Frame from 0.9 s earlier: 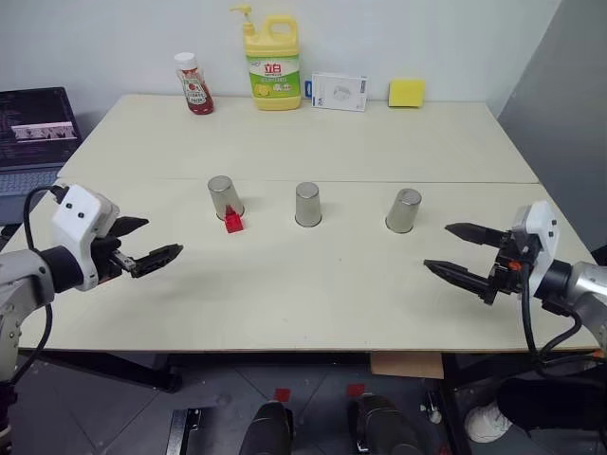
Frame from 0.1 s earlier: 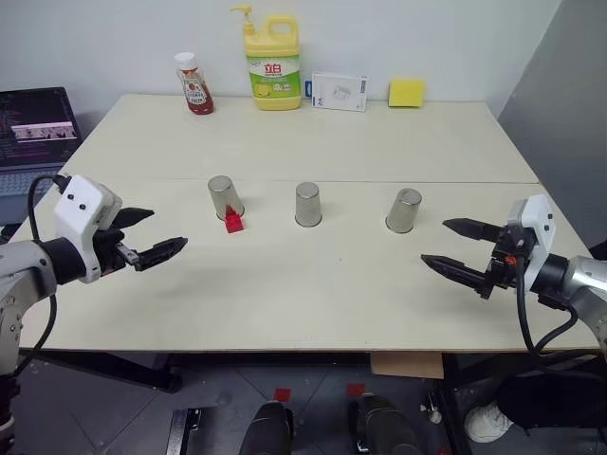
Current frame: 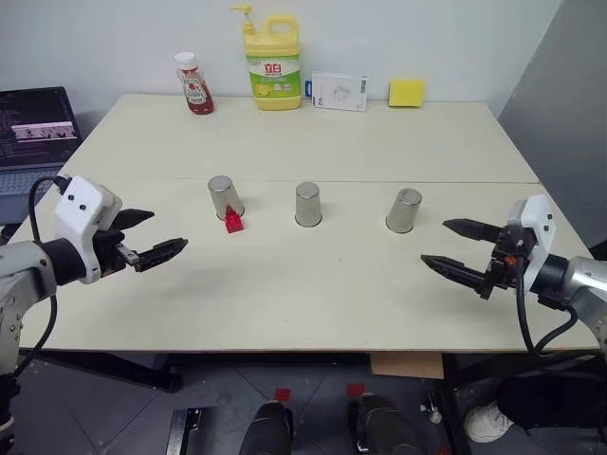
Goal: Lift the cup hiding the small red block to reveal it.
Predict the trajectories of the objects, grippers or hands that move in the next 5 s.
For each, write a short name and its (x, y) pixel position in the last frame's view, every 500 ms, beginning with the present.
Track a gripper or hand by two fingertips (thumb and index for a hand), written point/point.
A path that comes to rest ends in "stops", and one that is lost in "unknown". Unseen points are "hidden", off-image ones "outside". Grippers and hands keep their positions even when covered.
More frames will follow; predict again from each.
steel cup: (226, 198) (226, 198) (221, 194) (207, 179) (239, 177) (244, 172) (266, 187) (293, 205) stops
steel cup: (307, 205) (307, 205) (307, 205) (297, 208) (248, 222) (240, 229) (238, 232) (223, 211) (219, 205) (218, 205) (213, 206)
left gripper: (155, 213)/(189, 241) (149, 214)/(183, 241) (148, 219)/(181, 246) (147, 219)/(180, 245) (146, 217)/(180, 244) (146, 215)/(180, 243) (146, 214)/(180, 242) (152, 213)/(185, 242) (162, 213)/(193, 243) (176, 216)/(204, 247) (180, 218)/(208, 248)
right gripper: (442, 224)/(420, 256) (441, 226)/(419, 258) (439, 225)/(417, 257) (438, 225)/(416, 257) (438, 225)/(416, 257) (438, 225)/(416, 257) (437, 225)/(416, 258) (432, 226)/(411, 258) (389, 215)/(367, 241) (325, 200)/(303, 219) (304, 191)/(280, 206)
hand on the left: outside outside (329, 142)/(311, 137) (211, 176)/(188, 165) (248, 178)/(224, 170) (254, 173)/(229, 165) (275, 191)/(248, 186) (347, 164)/(328, 158) outside outside outside
hand on the right: outside outside outside (491, 119)/(477, 135) (323, 177)/(303, 195) (246, 209)/(222, 233) (246, 213)/(219, 232) (256, 121)/(228, 137) outside outside outside

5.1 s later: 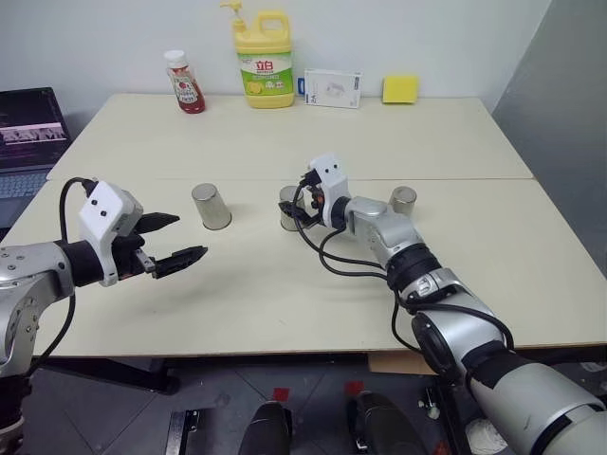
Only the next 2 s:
steel cup: (293, 209) (290, 208) (313, 181) (336, 212) (342, 212)
left gripper: (180, 218)/(209, 248) (176, 216)/(206, 246) (182, 215)/(211, 246) (210, 224)/(230, 257) (191, 218)/(216, 250)
right gripper: (302, 190)/(278, 204) (300, 191)/(276, 204) (324, 167)/(302, 177) (343, 194)/(321, 208) (364, 143)/(332, 173)

